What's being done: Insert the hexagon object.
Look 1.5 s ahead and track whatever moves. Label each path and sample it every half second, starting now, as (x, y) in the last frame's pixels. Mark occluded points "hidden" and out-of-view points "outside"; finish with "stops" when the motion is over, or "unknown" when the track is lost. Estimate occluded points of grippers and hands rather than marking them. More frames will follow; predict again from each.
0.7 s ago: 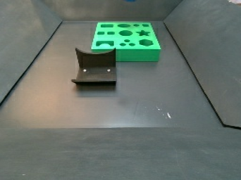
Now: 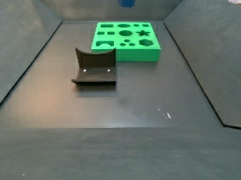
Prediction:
blue hexagonal peg: (127, 3) (137, 11) (143, 16) (148, 20)

